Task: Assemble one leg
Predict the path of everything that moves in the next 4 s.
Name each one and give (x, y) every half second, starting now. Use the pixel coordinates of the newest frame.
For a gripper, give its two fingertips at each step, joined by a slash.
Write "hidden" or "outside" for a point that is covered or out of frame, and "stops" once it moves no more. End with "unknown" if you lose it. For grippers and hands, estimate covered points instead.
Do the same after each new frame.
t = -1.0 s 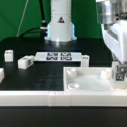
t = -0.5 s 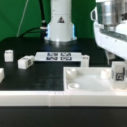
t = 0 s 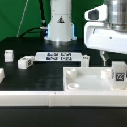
robot gripper: (107, 66)/(126, 73) (105, 70)/(126, 70) (104, 71)/(126, 69) (109, 71)/(126, 70) (110, 70)/(125, 72) (113, 68)/(124, 73) (116, 66)/(123, 75) (115, 66)/(125, 77) (114, 66)/(126, 78)

